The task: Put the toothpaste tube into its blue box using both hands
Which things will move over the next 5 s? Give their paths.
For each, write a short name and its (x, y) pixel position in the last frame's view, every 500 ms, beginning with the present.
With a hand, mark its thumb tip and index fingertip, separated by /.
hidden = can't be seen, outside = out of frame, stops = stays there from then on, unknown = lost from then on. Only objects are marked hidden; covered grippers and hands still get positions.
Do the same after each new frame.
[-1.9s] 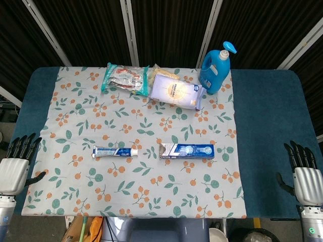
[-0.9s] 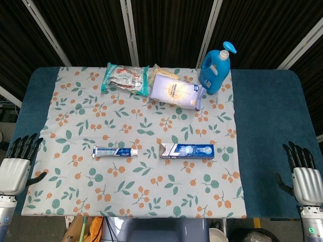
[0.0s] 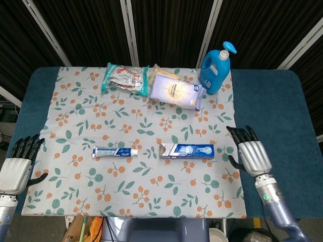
blue and white toothpaste tube: (115, 152) (115, 152) (115, 152) (115, 152) (115, 152) (115, 152) (115, 152) (115, 152) (115, 151) (116, 133) (136, 102)
blue toothpaste box: (187, 151) (187, 151) (187, 151) (187, 152) (187, 154) (200, 146) (207, 143) (209, 143) (212, 140) (212, 138) (205, 144)
left robot hand: (47, 174)/(44, 139) (47, 174)/(45, 139) (47, 174)/(45, 139) (48, 174)/(46, 139) (49, 175)/(47, 139) (55, 171)/(54, 135) (87, 156)/(93, 132) (108, 159)/(115, 140) (107, 157)/(114, 143) (109, 136)/(118, 122) (128, 102)/(139, 91)
right robot hand: (230, 156)/(227, 127) (194, 159)/(188, 132) (190, 160)/(185, 134) (190, 159)/(187, 142) (190, 160)/(189, 145) (204, 156)/(205, 140) (211, 153)/(213, 136) (213, 153)/(215, 136) (216, 150)/(218, 133) (217, 148)/(220, 132) (210, 154)/(212, 137)

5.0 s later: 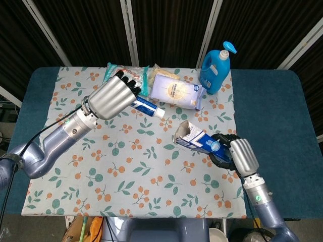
blue and white toothpaste tube: (136, 102) (151, 107) (154, 112) (159, 116) (171, 119) (191, 119) (207, 112) (218, 100) (238, 85) (280, 66) (305, 59)
blue toothpaste box: (205, 144) (202, 147) (203, 146) (203, 146) (205, 144) (210, 143) (214, 141) (220, 135) (236, 124) (267, 110) (284, 105)
left robot hand: (128, 102)/(139, 91) (146, 109)/(158, 97) (151, 114)/(164, 103) (157, 118)/(171, 109) (171, 122)/(185, 115) (194, 122)/(210, 121) (210, 119)/(237, 115) (222, 118)/(263, 100) (202, 119)/(241, 91) (123, 129)/(151, 92) (67, 146)/(84, 114)
right robot hand: (210, 154)/(212, 137) (207, 157)/(208, 140) (208, 157)/(209, 140) (208, 156)/(210, 139) (209, 154)/(212, 137) (211, 151)/(217, 132) (216, 147)/(224, 128) (224, 144)/(232, 125) (238, 136)/(248, 117) (263, 124)/(277, 106) (276, 120)/(294, 102)

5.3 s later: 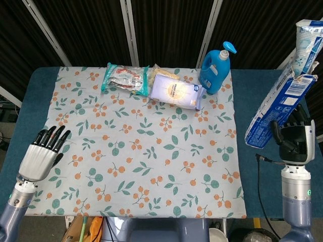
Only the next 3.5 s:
blue toothpaste box: (280, 106) (297, 105) (290, 112) (269, 127) (240, 155) (231, 171) (224, 173) (223, 172)
left robot hand: (62, 154)/(70, 131) (64, 159)/(71, 135) (64, 159)/(70, 134) (65, 159)/(71, 135) (65, 160)/(71, 135) (65, 160)/(70, 135) (63, 161)/(68, 134) (62, 162)/(64, 133)
right robot hand: (273, 122)/(291, 103) (291, 122)/(306, 101) (288, 122)/(302, 99) (263, 135)/(278, 117) (236, 163)/(247, 146) (232, 177)/(235, 157) (232, 180)/(231, 154) (236, 179)/(238, 149)

